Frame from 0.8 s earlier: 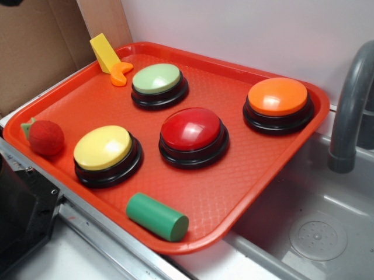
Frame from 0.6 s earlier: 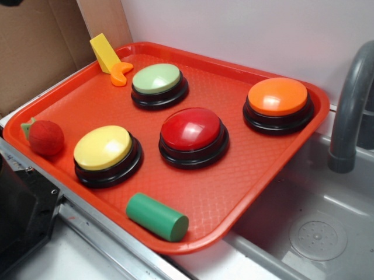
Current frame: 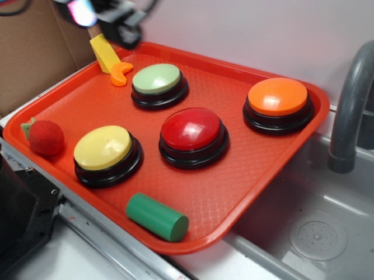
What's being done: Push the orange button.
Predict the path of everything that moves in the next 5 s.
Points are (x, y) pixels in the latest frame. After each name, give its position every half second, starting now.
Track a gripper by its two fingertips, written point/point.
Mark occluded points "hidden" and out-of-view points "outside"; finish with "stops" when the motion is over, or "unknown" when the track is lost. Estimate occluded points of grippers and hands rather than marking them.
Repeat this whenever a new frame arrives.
robot's right gripper: (93, 30)/(128, 46) (208, 53)/(247, 67) (227, 70)/(266, 82) (243, 82)/(282, 98) (263, 92)/(300, 111) (251, 81)/(288, 102) (255, 86)/(291, 105) (258, 90)/(294, 110) (242, 64)/(279, 83) (227, 49)/(266, 66) (209, 40)/(250, 54)

